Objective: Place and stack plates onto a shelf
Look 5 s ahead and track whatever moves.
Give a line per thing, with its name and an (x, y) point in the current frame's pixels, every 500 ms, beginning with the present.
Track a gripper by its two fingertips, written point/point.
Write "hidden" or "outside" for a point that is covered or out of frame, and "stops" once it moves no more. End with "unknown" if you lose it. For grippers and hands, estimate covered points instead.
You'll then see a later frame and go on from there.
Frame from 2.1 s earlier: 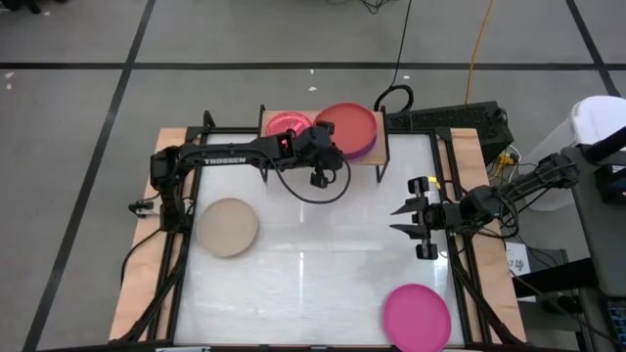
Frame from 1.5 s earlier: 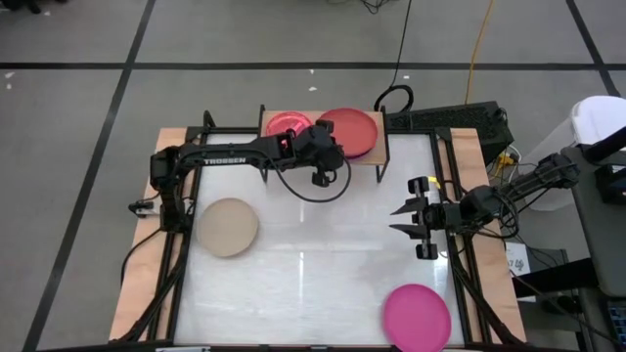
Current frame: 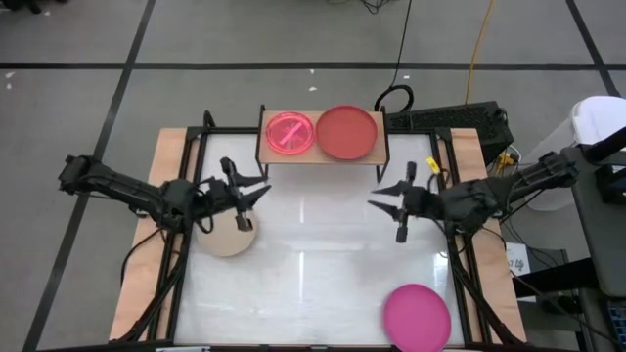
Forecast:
magenta plate: (417, 319) (417, 319) (417, 319) (417, 319) (417, 320) (416, 321) (407, 316) (397, 310) (354, 215) (342, 149) (342, 134)
robot's left gripper: (269, 178)/(272, 186) (274, 193)/(276, 200) (279, 197)/(281, 205) stops
robot's right gripper: (369, 199)/(371, 192) (388, 269)/(386, 263) (399, 284)/(398, 279) (399, 289)/(397, 283) (400, 288)/(398, 282) (401, 294)/(399, 287) (402, 295)/(400, 287) (398, 285)/(398, 285) (367, 202)/(367, 202) (364, 135)/(364, 135) (356, 124)/(356, 124)

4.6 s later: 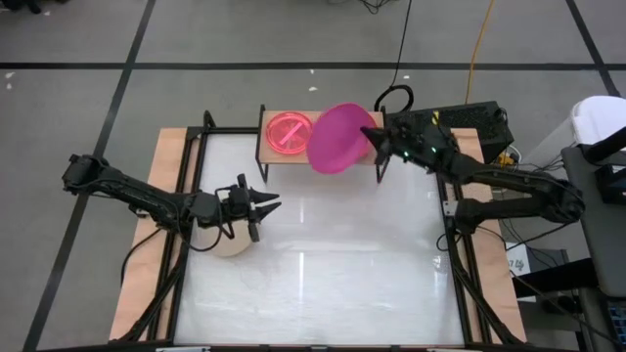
beige plate: (227, 227) (227, 227) (227, 227) (227, 227) (227, 227) (227, 227) (227, 227) (227, 227) (225, 223) (234, 214) (288, 202)
robot's left gripper: (280, 196)/(282, 203) (280, 198)/(282, 205) (280, 197)/(282, 204) (280, 197)/(282, 204) (280, 196)/(282, 203) (274, 189)/(277, 195) (266, 216)/(268, 222) (256, 232)/(259, 238) (247, 233)/(250, 238) (249, 235)/(249, 236) (288, 231)/(288, 232)
robot's right gripper: (362, 128)/(362, 128) (358, 122)/(358, 122) (371, 114)/(371, 113) (374, 116)/(375, 116) (368, 117)/(374, 113) (349, 154)/(349, 145) (353, 204)/(352, 193) (358, 196)/(359, 185) stops

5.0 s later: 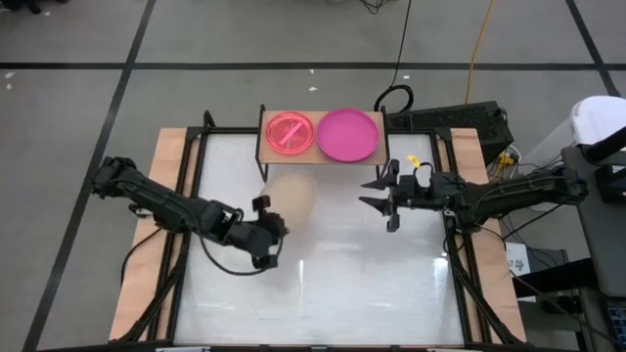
beige plate: (288, 202) (308, 148) (329, 133) (345, 132) stops
robot's left gripper: (288, 231)/(288, 232) (314, 182)/(314, 182) (323, 162)/(323, 163) (340, 160)/(339, 161) (344, 154)/(344, 160) (334, 137)/(336, 150) (283, 151)/(283, 151) (250, 177)/(250, 177) (231, 170)/(231, 170) (230, 180)/(230, 181) (238, 188)/(238, 189)
robot's right gripper: (358, 197)/(359, 187) (369, 216)/(367, 203) (386, 219)/(384, 205) (383, 221)/(381, 207) (382, 221)/(381, 207) (381, 214)/(380, 200) (403, 201)/(402, 189) (400, 202)/(400, 190) (411, 187)/(413, 176) (416, 189)/(418, 179) (398, 197)/(398, 196)

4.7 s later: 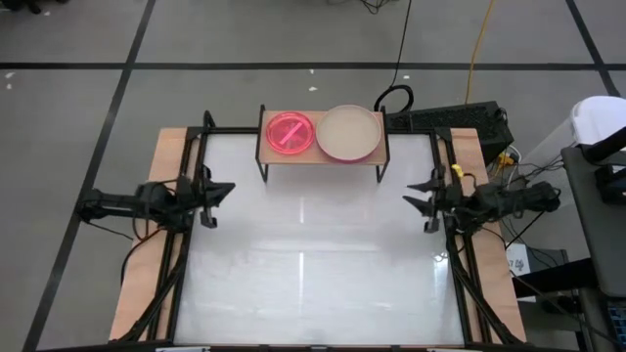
robot's left gripper: (234, 185)/(235, 186) (239, 189)/(239, 190) (244, 196)/(244, 197) stops
robot's right gripper: (406, 195)/(408, 185) (398, 197)/(398, 197) stops

